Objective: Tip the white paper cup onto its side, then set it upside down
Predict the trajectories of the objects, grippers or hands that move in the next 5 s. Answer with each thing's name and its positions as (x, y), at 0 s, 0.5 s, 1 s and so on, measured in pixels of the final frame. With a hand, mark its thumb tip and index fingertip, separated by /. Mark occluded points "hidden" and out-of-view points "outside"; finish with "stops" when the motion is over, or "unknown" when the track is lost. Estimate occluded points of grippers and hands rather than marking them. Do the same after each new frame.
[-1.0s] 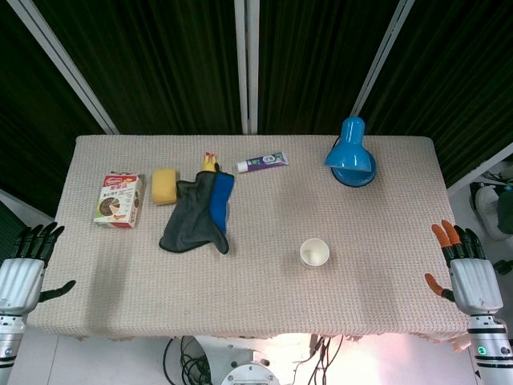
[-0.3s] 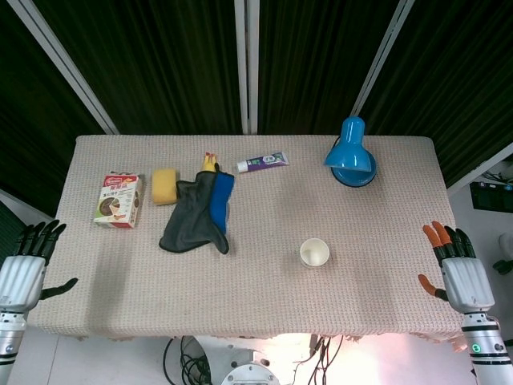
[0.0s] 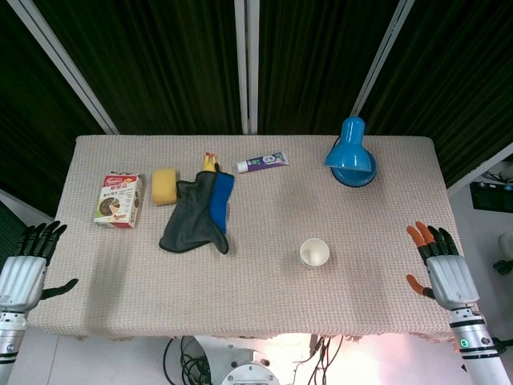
white paper cup: (314, 253) (314, 253) (314, 253) (315, 253) (319, 251) (336, 242) (350, 241) (346, 244) stops
right robot hand: (407, 276)/(408, 227) (366, 272)/(358, 226) (329, 270)/(318, 226) (318, 268)/(311, 235) (322, 264)/(313, 237) (341, 253)/(329, 227) (349, 252)/(335, 223) (347, 255)/(329, 218) (351, 256)/(330, 213) (363, 258)/(361, 207) (366, 264)/(360, 215)

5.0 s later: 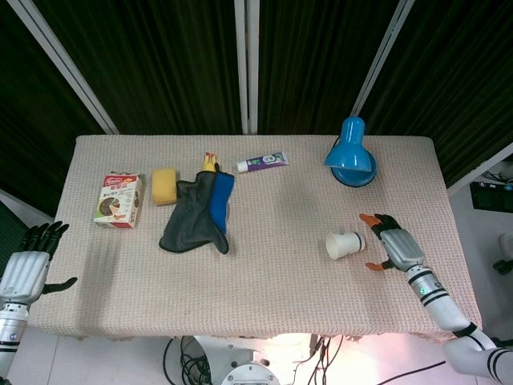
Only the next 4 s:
white paper cup: (345, 245) (345, 245) (343, 243) (347, 238) (354, 230) (349, 226) (338, 230) (336, 235) (333, 239)
left robot hand: (76, 278)/(68, 225) (75, 278)/(67, 225) (75, 278)/(67, 225) (75, 278)/(65, 225) (75, 278)/(65, 225) (71, 278)/(60, 225) (69, 278)/(57, 225) stops
right robot hand: (366, 264)/(360, 215) (357, 258)/(353, 218) (352, 252)/(345, 225) (355, 247)/(350, 224) (362, 238)/(354, 213) (355, 231)/(333, 216) (347, 237)/(320, 225) (344, 241)/(318, 226) (340, 247)/(312, 214)

